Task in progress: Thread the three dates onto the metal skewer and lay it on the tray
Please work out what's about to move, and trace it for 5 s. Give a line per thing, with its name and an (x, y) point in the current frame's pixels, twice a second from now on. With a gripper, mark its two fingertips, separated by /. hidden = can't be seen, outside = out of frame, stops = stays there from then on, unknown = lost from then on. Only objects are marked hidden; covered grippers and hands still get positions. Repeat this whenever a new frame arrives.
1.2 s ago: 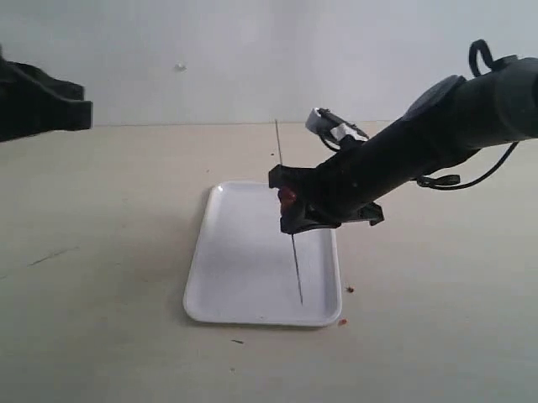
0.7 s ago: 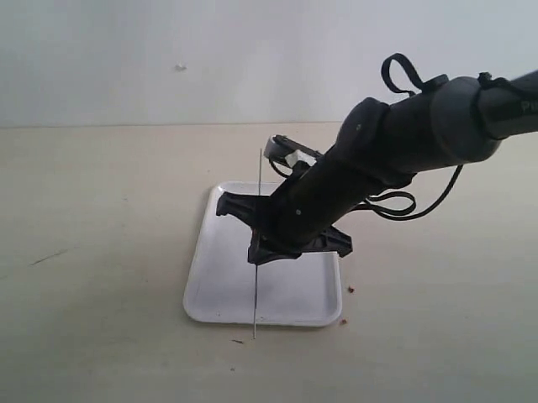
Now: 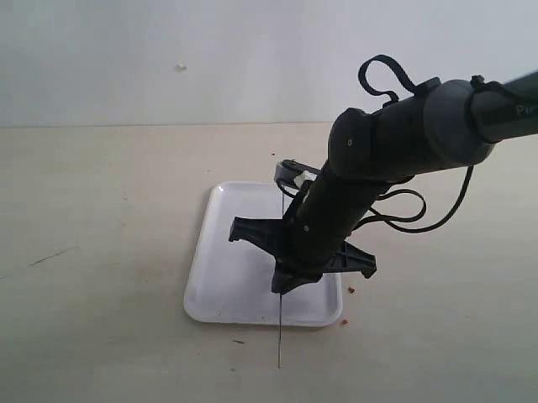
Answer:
thin metal skewer: (281, 276) (284, 282) (275, 284) (273, 287) (271, 290) stops
robot's right gripper: (273, 288)/(275, 289) (275, 293)/(281, 295) (263, 283)/(295, 288) (286, 252)/(301, 251) (345, 245)/(346, 245) (371, 194)/(371, 194) outside outside outside stops

